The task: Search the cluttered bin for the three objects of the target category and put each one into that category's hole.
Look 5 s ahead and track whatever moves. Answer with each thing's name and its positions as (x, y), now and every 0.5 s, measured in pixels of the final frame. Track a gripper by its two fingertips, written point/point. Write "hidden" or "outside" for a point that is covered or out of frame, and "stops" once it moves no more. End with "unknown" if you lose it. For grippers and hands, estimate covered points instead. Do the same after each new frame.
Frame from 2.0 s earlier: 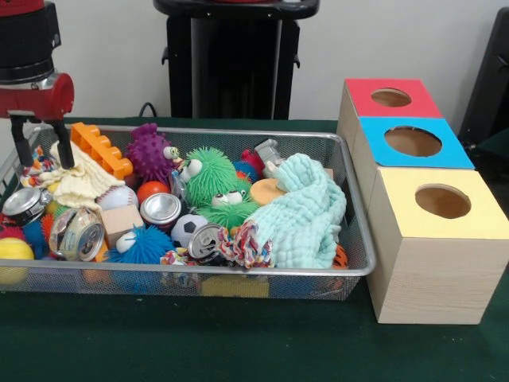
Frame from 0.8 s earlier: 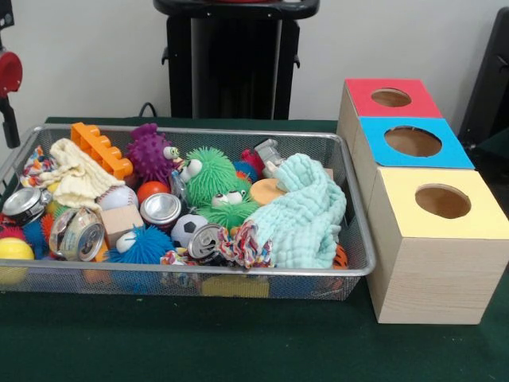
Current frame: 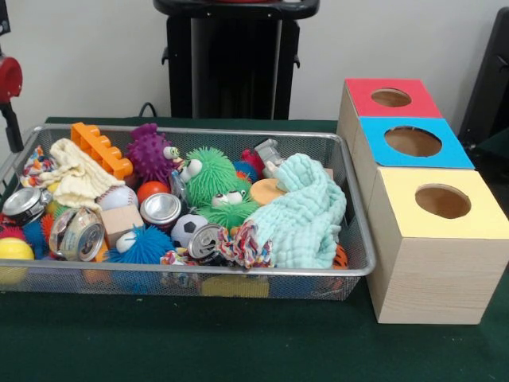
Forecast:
gripper: (7, 155)/outside (29, 140)/outside (71, 126)/(37, 131) (150, 134)/(115, 139) (160, 131)/(127, 134) (137, 125)/(105, 125) (136, 123)/(106, 123) (144, 125)/(115, 124) (141, 125)/(113, 123) (140, 130)/(111, 127) (177, 133)/(146, 131)

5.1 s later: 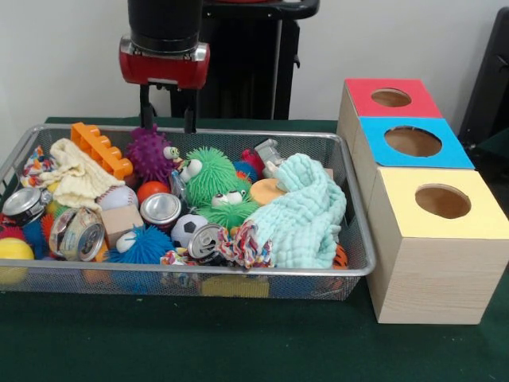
gripper: (178, 135)/(147, 133) (142, 152)/(112, 149) (182, 163)/(152, 162) (245, 170)/(215, 171) (232, 172)/(203, 172) (217, 157)/(189, 154) (224, 170)/(196, 167) (232, 178)/(206, 175) (222, 173)/(194, 168) (205, 139)/(176, 134) (170, 149)/(138, 142)

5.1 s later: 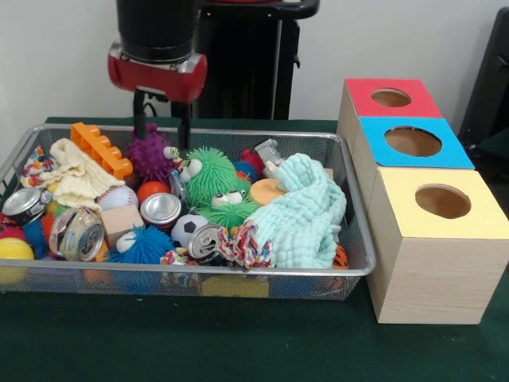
gripper: (168, 150)/(137, 143) (121, 178)/(90, 170) (135, 192)/(103, 186) (144, 199)/(111, 195) (146, 201)/(114, 199) (171, 174)/(138, 172) (181, 159)/(148, 158) (184, 175)/(153, 174) (212, 198)/(182, 198) (227, 204)/(197, 204) (199, 190)/(168, 189)

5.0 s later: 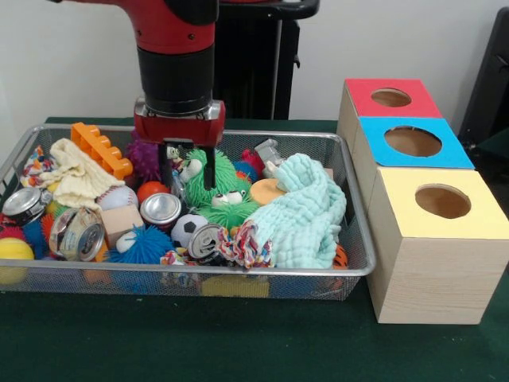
dark can with silver base: (161, 213) (161, 213) (161, 213) (161, 213) (161, 213) (160, 213) (158, 215) (156, 218) (155, 219) (157, 221) (159, 225)
blue foil wrapper: (178, 188) (178, 188) (178, 188) (178, 188) (178, 188) (176, 189) (171, 191) (168, 193) (168, 194) (170, 197) (173, 202)
gripper: (199, 190)/(168, 189) (165, 182)/(136, 180) (165, 183)/(137, 182) (193, 171)/(165, 169) (202, 153)/(174, 148) (174, 172)/(148, 166) (166, 194)/(141, 188) (164, 197)/(139, 191) (165, 200)/(139, 194) (168, 202)/(142, 197) (173, 208)/(147, 203)

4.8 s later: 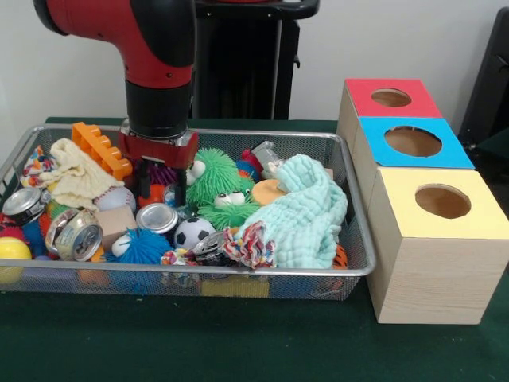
crumpled polka-dot wrapper: (250, 247) (253, 247) (255, 247) (264, 249) (270, 247) (276, 248) (290, 251) (295, 267) (292, 267) (292, 267) (295, 281)
green spiky ball with eyes: (211, 177) (209, 178) (208, 180) (206, 181) (198, 187) (196, 188) (194, 190) stops
crushed black can: (215, 252) (218, 252) (221, 251) (227, 251) (230, 250) (234, 249) (242, 247) (248, 244) (247, 244) (247, 244) (251, 241)
small soccer ball: (195, 237) (203, 240) (205, 242) (210, 244) (213, 244) (214, 245) (222, 248) (236, 250) (233, 248) (233, 248) (232, 244)
dark can with silver base: (157, 222) (161, 228) (161, 230) (165, 235) (166, 236) (167, 236) (173, 237) (181, 239) stops
green spiky ball with eyes: (229, 212) (232, 213) (233, 213) (235, 213) (235, 213) (235, 213) (240, 213) (252, 213) stops
blue foil wrapper: (172, 199) (174, 207) (176, 209) (180, 218) (183, 225) (184, 226) (192, 229) (210, 231) (218, 228) (220, 227) (223, 216)
gripper: (171, 206)/(145, 200) (175, 212)/(149, 207) (177, 214)/(151, 209) (180, 222)/(154, 216) (183, 231)/(157, 225) (185, 234)/(159, 228) (193, 236)/(167, 231) (214, 241)/(189, 235) (202, 240)/(202, 240) (201, 239)/(201, 239) (206, 223)/(206, 223)

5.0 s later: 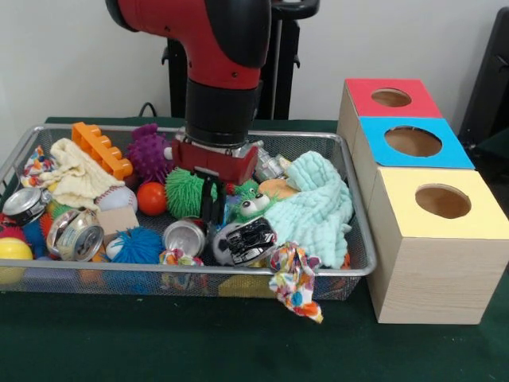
crumpled polka-dot wrapper: (295, 281) (309, 333) (323, 332) (311, 316) stops
small soccer ball: (232, 244) (224, 251) stops
gripper: (206, 223)/(206, 223) (234, 196)/(234, 196) (214, 191)/(214, 191) (186, 204)/(179, 201) (202, 210)/(177, 201) (207, 209)/(181, 200) (224, 197)/(197, 190) (275, 178)/(247, 170) (255, 180)/(230, 170) (232, 185)/(209, 174) (231, 187)/(209, 176)

